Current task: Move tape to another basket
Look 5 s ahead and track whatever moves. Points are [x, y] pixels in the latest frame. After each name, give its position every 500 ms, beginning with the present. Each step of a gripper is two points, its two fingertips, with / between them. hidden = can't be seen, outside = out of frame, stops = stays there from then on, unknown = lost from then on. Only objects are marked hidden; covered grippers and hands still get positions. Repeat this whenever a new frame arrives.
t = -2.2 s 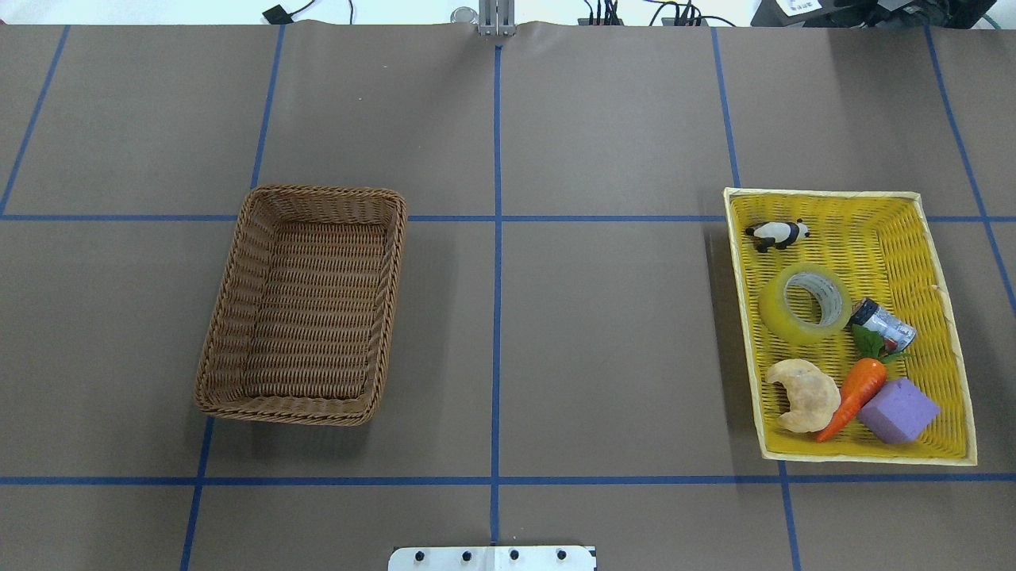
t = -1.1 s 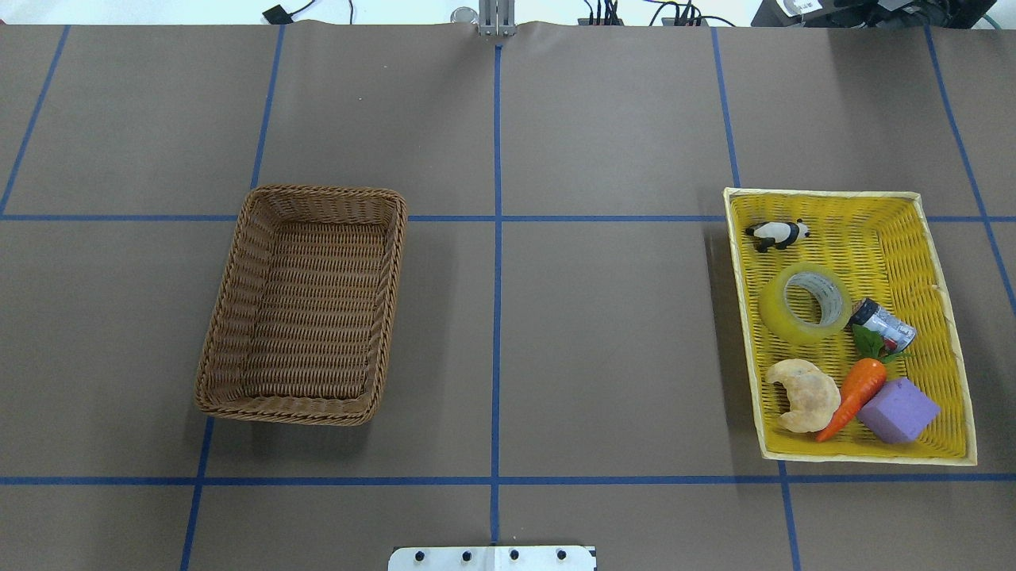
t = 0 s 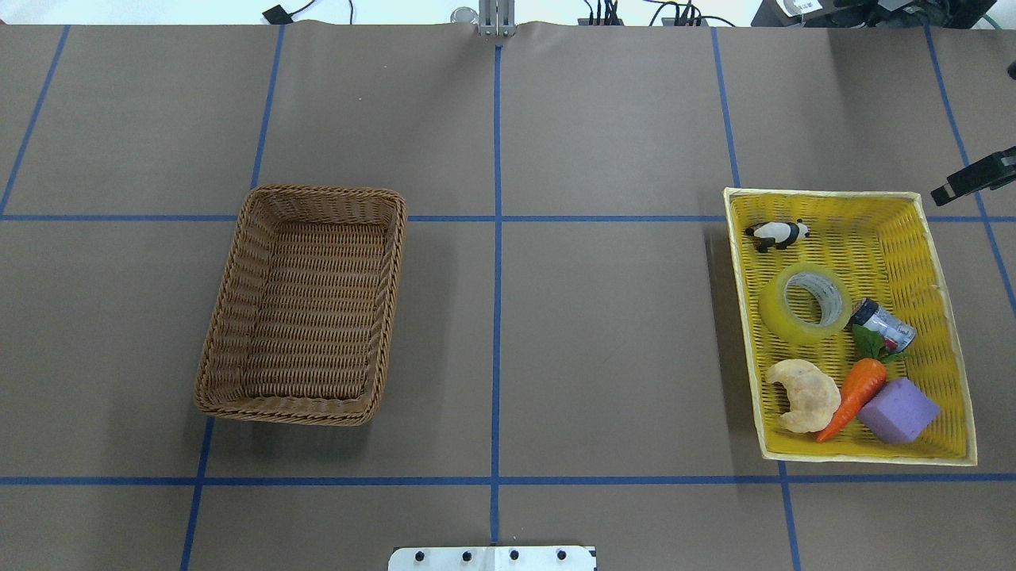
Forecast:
yellow tape roll: [805, 303] [805, 303] [805, 303] [805, 303] [806, 306] [810, 294] [786, 231] [723, 195] [703, 202] [714, 211] [738, 215]
robot's left gripper: outside outside outside outside outside outside outside outside/[11, 189] [79, 177]/[123, 166] [158, 179]/[195, 165] [206, 172]/[243, 151]
robot's right gripper: [939, 199]/[988, 183] [852, 249]/[898, 223] [826, 284]/[864, 255] [817, 298]/[850, 272] [824, 297]/[836, 288] [827, 279]/[837, 273] [804, 216]/[813, 214] [732, 193]/[741, 194] [716, 206]/[724, 208] [724, 220]/[728, 223] [733, 223]/[736, 227]

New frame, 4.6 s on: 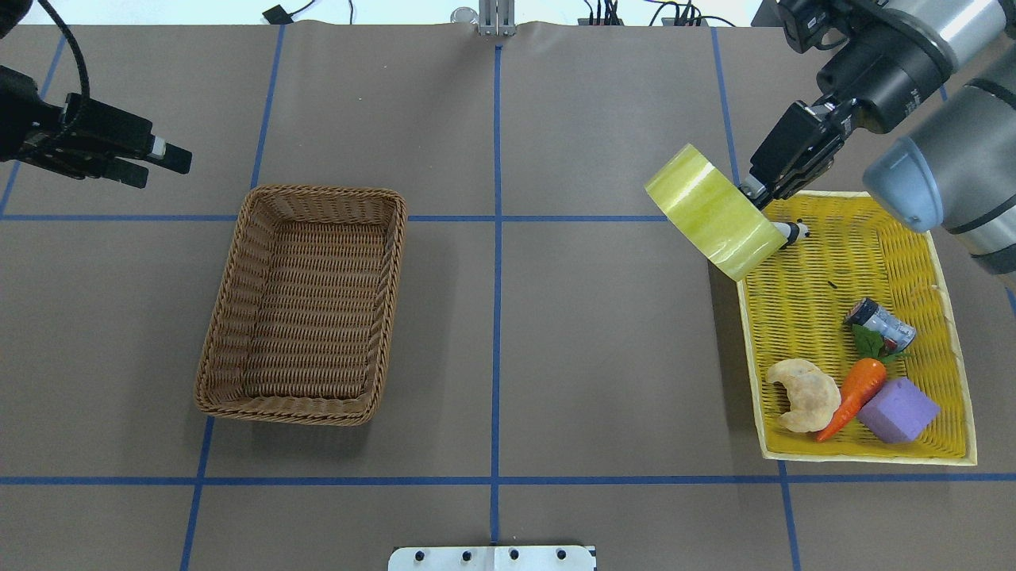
yellow tape roll: [716, 213] [743, 215] [794, 193] [796, 110] [746, 44] [685, 28] [623, 21] [609, 25] [593, 45] [589, 52] [585, 58]
robot's left gripper: [165, 177]/[202, 163] [220, 176]/[257, 152] [264, 189]/[301, 157] [312, 179]/[351, 133] [405, 161]/[434, 89] [454, 128]/[462, 30] [492, 99]/outside [545, 94]/outside [563, 69]/outside [561, 43]/outside [569, 30]/outside
robot's right gripper: [725, 220]/[729, 224] [739, 225]/[740, 229] [780, 214]/[774, 221] [772, 138]/[763, 149] [722, 66]/[714, 83] [653, 47]/[647, 66] [607, 50]/[603, 68] [591, 60]/[588, 78] [582, 76]/[580, 93] [582, 84]/[580, 102] [576, 93]/[574, 111]

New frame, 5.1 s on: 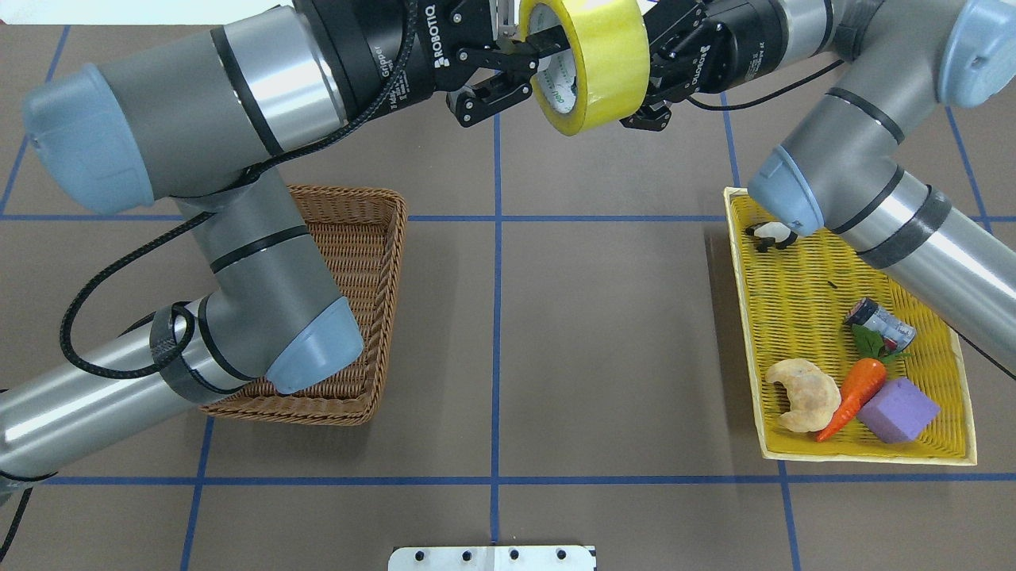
yellow tape roll: [584, 60] [584, 59] [588, 63] [542, 76] [481, 102] [398, 147] [318, 184] [288, 224] [292, 270] [296, 285] [291, 285]
robot's left gripper: [574, 25]/outside [584, 14]/outside outside [568, 7]/outside [477, 69]/[477, 46] [415, 123]/[423, 109] [338, 166]/[350, 155] [307, 203]/[321, 195] [317, 268]/[333, 262] [332, 285]/[348, 282] [324, 284]/[339, 282]
robot's right gripper: [575, 93]/[573, 111] [571, 88]/[569, 107] [564, 69]/[561, 106] [603, 17]/[591, 104] [706, 6]/[689, 84] outside/[778, 64] outside/[850, 53] [893, 20]/[899, 59] [909, 48]/[927, 67] [921, 63]/[947, 69] [930, 69]/[961, 70]

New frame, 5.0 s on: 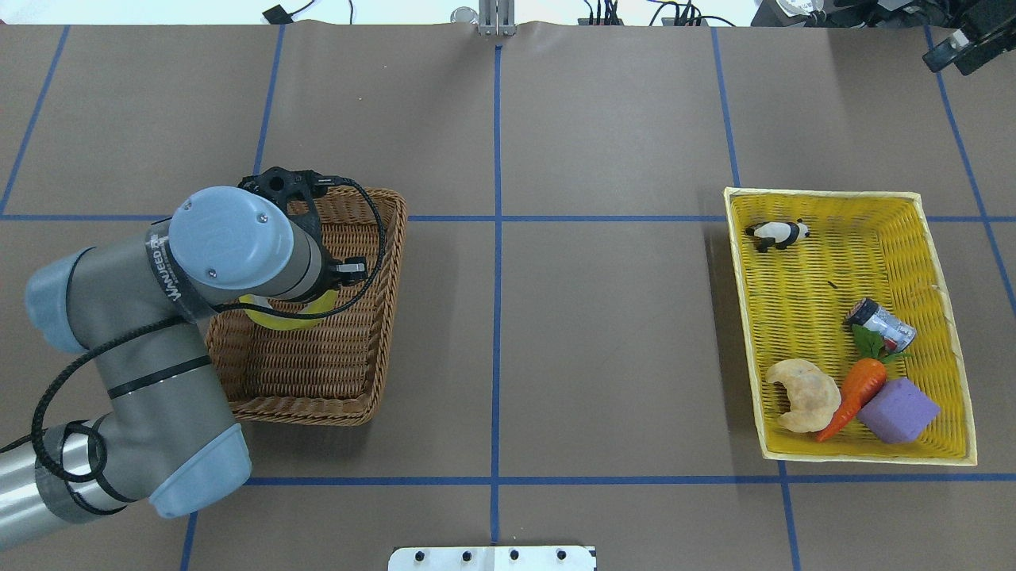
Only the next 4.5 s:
yellow tape roll: [290, 285] [309, 280] stops
robot's left gripper: [324, 284]/[339, 282] [344, 278]/[358, 275] [333, 282]/[367, 277] [290, 246]/[352, 232] [124, 170]/[190, 177] outside/[30, 158] outside outside stops
robot's right gripper: [930, 69]/[961, 70] [934, 71]/[970, 72] [942, 78]/[985, 79] [949, 78]/[998, 76] [970, 81]/outside [989, 105]/outside [1007, 140]/outside outside outside outside

